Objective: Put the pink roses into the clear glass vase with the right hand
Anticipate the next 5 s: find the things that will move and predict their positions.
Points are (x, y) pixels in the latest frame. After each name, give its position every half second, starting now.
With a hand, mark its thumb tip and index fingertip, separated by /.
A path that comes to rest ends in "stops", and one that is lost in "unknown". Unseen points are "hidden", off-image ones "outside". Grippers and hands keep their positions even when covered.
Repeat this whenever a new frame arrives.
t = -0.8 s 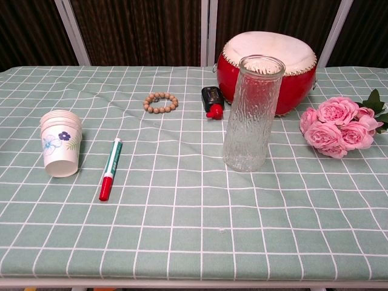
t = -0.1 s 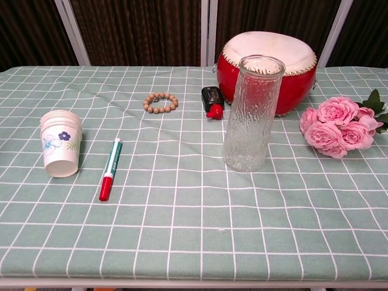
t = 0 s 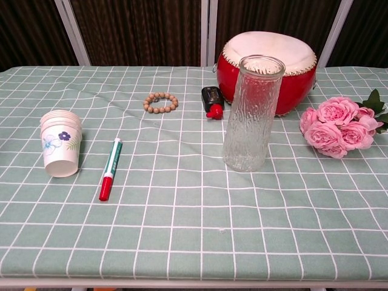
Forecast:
pink rose bouquet: (347, 126) (347, 126) (347, 126) (346, 127) (349, 126) (356, 115) (367, 62) (376, 2) (347, 4) (307, 3) (278, 4)
right five-fingered robot hand: outside outside (364, 145)/(318, 99) (349, 146)/(307, 99) (349, 143)/(309, 90) (366, 124)/(323, 71) (383, 87)/(355, 35) outside outside outside outside

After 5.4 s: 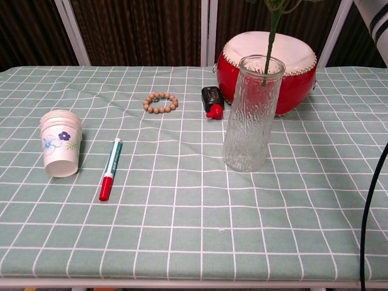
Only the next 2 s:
pink rose bouquet: (276, 6) (281, 29) (263, 32) (274, 34) (285, 35)
right five-fingered robot hand: outside outside (295, 18)/(270, 1) (327, 37)/(312, 5) (354, 64)/(347, 11)

